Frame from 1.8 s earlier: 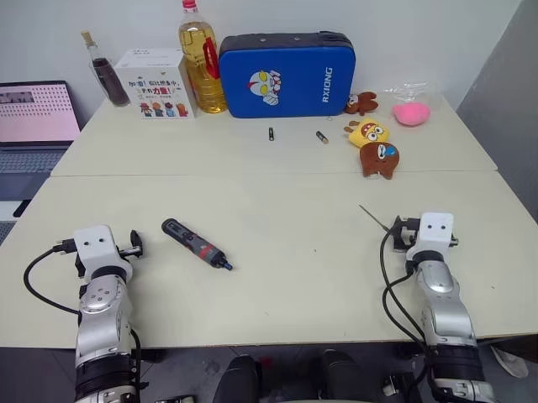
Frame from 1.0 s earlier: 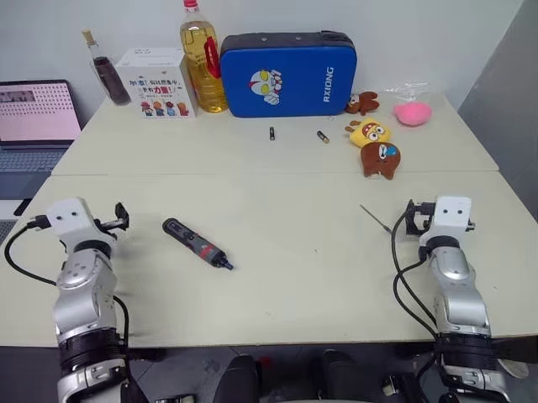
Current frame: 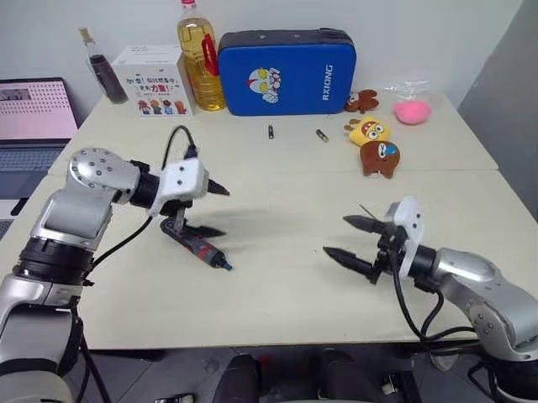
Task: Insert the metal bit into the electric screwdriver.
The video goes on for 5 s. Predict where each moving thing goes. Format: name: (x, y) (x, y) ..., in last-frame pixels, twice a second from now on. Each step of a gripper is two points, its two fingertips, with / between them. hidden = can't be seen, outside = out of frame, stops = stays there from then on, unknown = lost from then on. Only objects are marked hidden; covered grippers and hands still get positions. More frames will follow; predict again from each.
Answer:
black electric screwdriver: (196, 243) (196, 243) (196, 243) (196, 243) hidden hidden hidden (191, 244) (192, 244) (220, 229) (264, 199)
left gripper: (230, 194)/(226, 233) (214, 220)/(197, 251) (208, 231)/(183, 258) (209, 232)/(187, 258) (208, 236)/(193, 255) (206, 239)/(197, 254) (205, 238)/(193, 254) (203, 236)/(188, 255) (203, 239)/(191, 254) (234, 222)/(229, 234) (269, 179)/(277, 187)
right gripper: (323, 249)/(343, 218) (303, 276)/(320, 237) (292, 281)/(309, 242) (291, 280)/(308, 242) (289, 283)/(306, 242) (287, 285)/(303, 243) (287, 284)/(303, 242) (286, 282)/(303, 240) (286, 281)/(303, 239) (289, 270)/(307, 229) (308, 214)/(334, 180)

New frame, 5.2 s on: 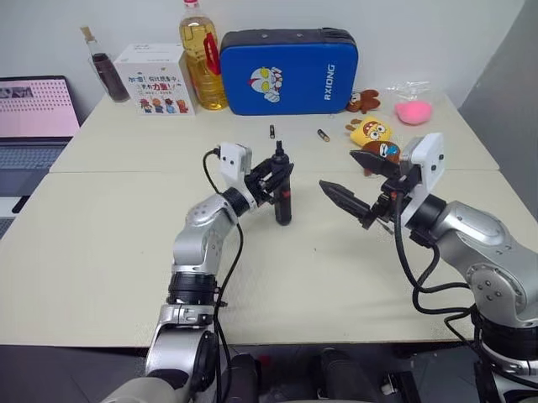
long metal bit: (377, 218) (382, 222) (382, 222) (382, 222) (381, 222) (362, 196) (337, 154) (313, 111) (295, 101) (289, 106) (293, 113)
right gripper: (319, 181)/(350, 152) (347, 214)/(373, 194) (365, 223)/(383, 204) (367, 222)/(384, 208) (375, 224)/(382, 217) (360, 199)/(365, 194) (335, 157)/(340, 152) (309, 115)/(314, 111) (293, 107)/(298, 102) (287, 112)/(292, 107) (290, 118)/(295, 114)

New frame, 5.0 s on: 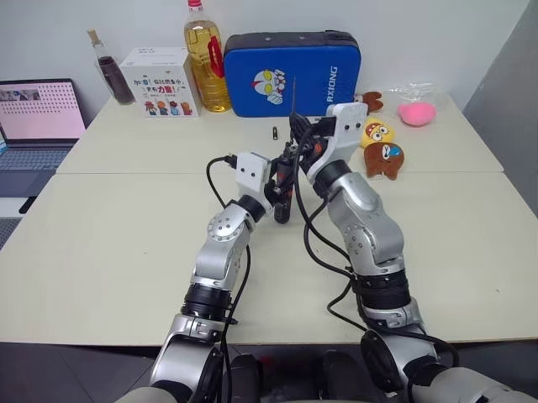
long metal bit: (293, 113) (292, 113) (291, 112) (290, 112) (287, 114) (288, 116) (287, 117) (285, 117) (286, 118) (288, 120) (288, 127)
right gripper: (290, 118)/(295, 114) (289, 118)/(294, 114) (288, 117)/(294, 113) (288, 117)/(293, 114) (284, 118)/(289, 115) (285, 122)/(290, 119) (284, 127)/(289, 124) (283, 128)/(288, 125) (282, 130)/(288, 127) (285, 134)/(290, 130) (284, 139)/(289, 135)

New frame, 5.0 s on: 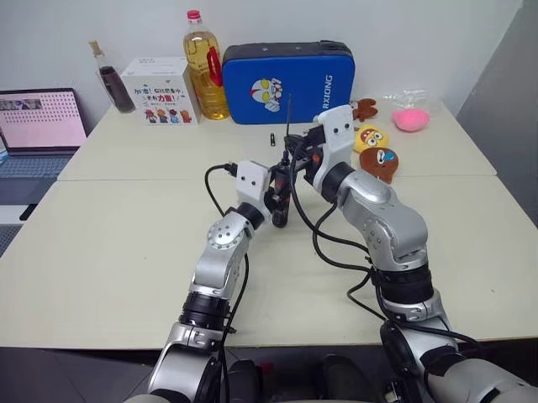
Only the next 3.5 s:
black electric screwdriver: (282, 191) (281, 192) (279, 194) (280, 193) (281, 192) (282, 190) (277, 186) (204, 190)
long metal bit: (288, 127) (288, 128) (282, 132) (287, 129) (292, 126) (293, 123) (293, 120) (256, 146)
left gripper: (282, 165)/(297, 173) (281, 165)/(295, 175) (277, 169)/(293, 177) (280, 166)/(294, 175) (282, 164)/(296, 173) (282, 160)/(298, 170) (278, 156)/(293, 165) (219, 166)/(229, 181)
right gripper: (284, 139)/(289, 135) (283, 141)/(289, 137) (279, 145)/(284, 141) (283, 142)/(288, 138) (287, 138)/(293, 134) (279, 160)/(302, 154) (317, 136)/(346, 125) (323, 220)/(338, 186)

